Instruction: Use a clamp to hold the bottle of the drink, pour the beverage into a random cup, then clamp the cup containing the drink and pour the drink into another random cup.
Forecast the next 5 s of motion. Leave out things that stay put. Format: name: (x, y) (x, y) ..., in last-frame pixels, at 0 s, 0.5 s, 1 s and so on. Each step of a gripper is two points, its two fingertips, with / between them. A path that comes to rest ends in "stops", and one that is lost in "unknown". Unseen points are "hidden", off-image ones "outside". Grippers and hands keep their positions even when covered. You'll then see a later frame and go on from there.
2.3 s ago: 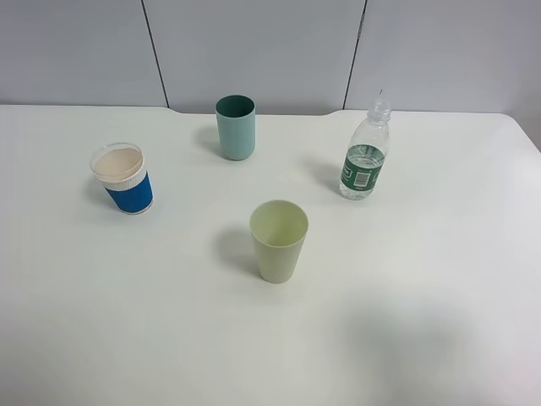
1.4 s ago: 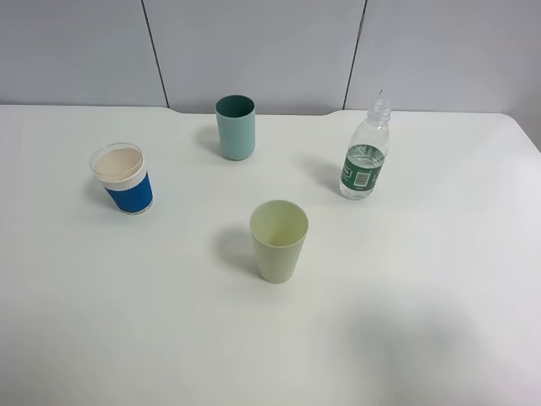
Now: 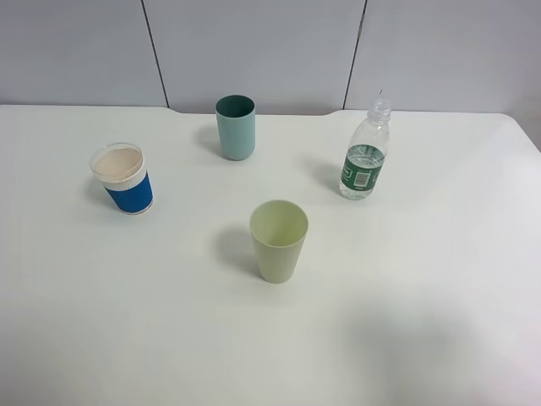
clear plastic bottle with green label: (366, 155) (366, 155) (366, 155) (366, 155) (366, 155) (366, 155) (366, 155) (366, 155) (366, 155) (369, 151) (373, 132)
right gripper: outside outside (525, 160)/(537, 142) (435, 161)/(457, 138) (396, 175)/(415, 155) (359, 188)/(375, 173) (348, 178)/(369, 165) (340, 169)/(364, 157) (340, 165)/(363, 155) (344, 164)/(362, 154) (349, 149)/(372, 137)

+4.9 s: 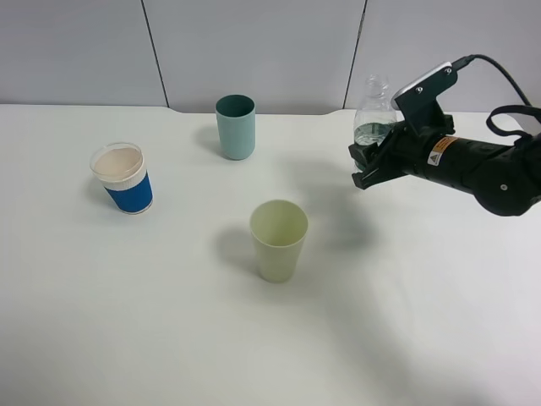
clear plastic bottle with green label: (374, 134) (365, 122) (344, 129) (336, 129) (328, 129) (323, 130) (321, 129) (317, 124) (313, 126) (309, 128) (308, 128)
right gripper: (350, 151)/(372, 140) (341, 138)/(374, 117) (320, 150)/(350, 115) (323, 150)/(344, 110) (325, 148)/(337, 107) (325, 145)/(332, 106) (325, 141)/(329, 102) (325, 134)/(323, 96) (325, 132)/(317, 97) (325, 131)/(311, 97) (324, 129)/(309, 96)

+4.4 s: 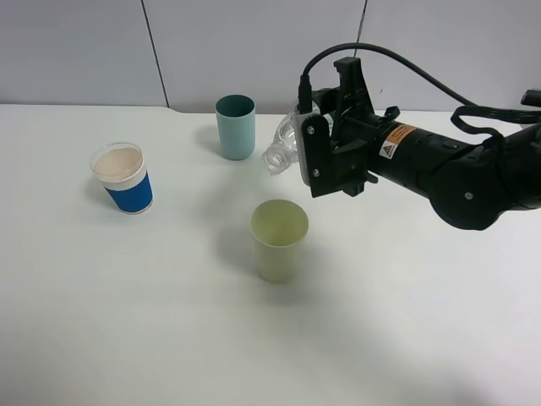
right gripper: (325, 131)/(311, 97) (324, 129)/(309, 96) (324, 127)/(307, 95) (324, 126)/(305, 96) (323, 131)/(303, 101) (323, 131)/(302, 102) (322, 127)/(297, 101) (322, 126)/(295, 104) (322, 123)/(295, 102) (323, 120)/(295, 98) (322, 118)/(294, 98)

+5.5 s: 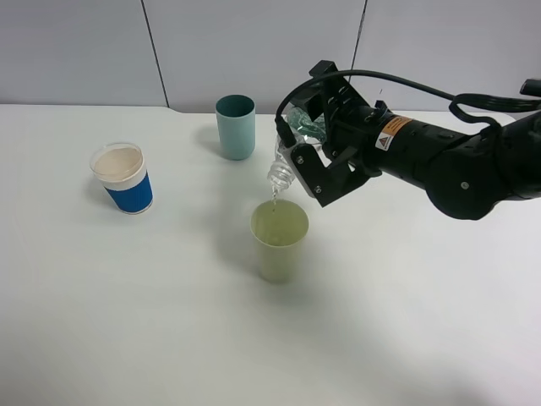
clear plastic bottle with green label: (303, 130) (301, 129) (299, 128) (297, 127) (292, 127) (287, 127) (295, 119) (322, 99) (349, 80) (354, 91) (345, 122)
right gripper: (321, 118)/(292, 99) (320, 115)/(287, 96) (318, 111)/(282, 94) (316, 108)/(276, 92) (311, 104)/(269, 95) (306, 101)/(263, 97) (307, 98)/(272, 96) (316, 94)/(307, 88) (324, 91)/(341, 81) (324, 108)/(350, 96) (318, 139)/(343, 127)

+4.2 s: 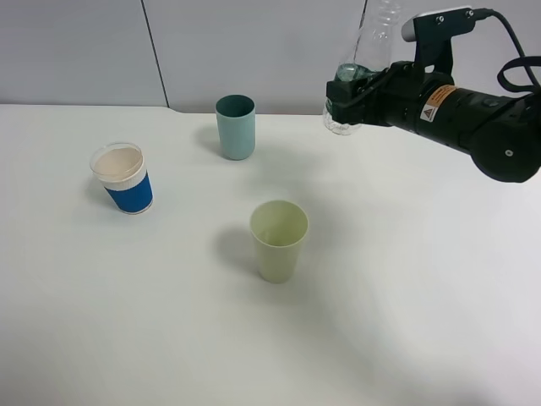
clear plastic bottle with green label: (360, 72) (350, 103) (341, 135) (335, 157) stops
right gripper: (328, 90)/(355, 78) (322, 120)/(347, 109) (315, 151)/(340, 139) (308, 172)/(337, 156) (315, 126)/(343, 114) (372, 71)/(396, 61) (493, 14)/(510, 4) outside outside outside outside

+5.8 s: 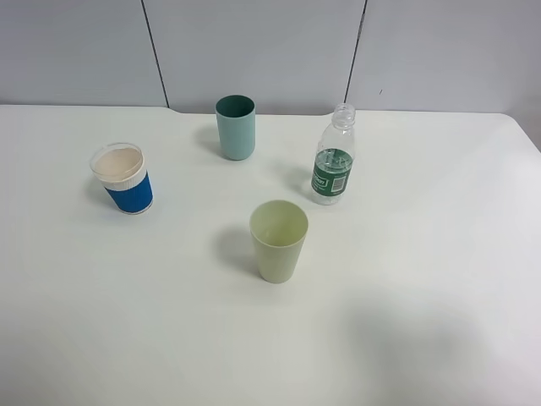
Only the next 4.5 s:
left gripper: outside outside outside outside outside outside (46, 288)/(0, 220) (120, 300)/(94, 223) (184, 309)/(159, 237) (220, 295)/(195, 231)

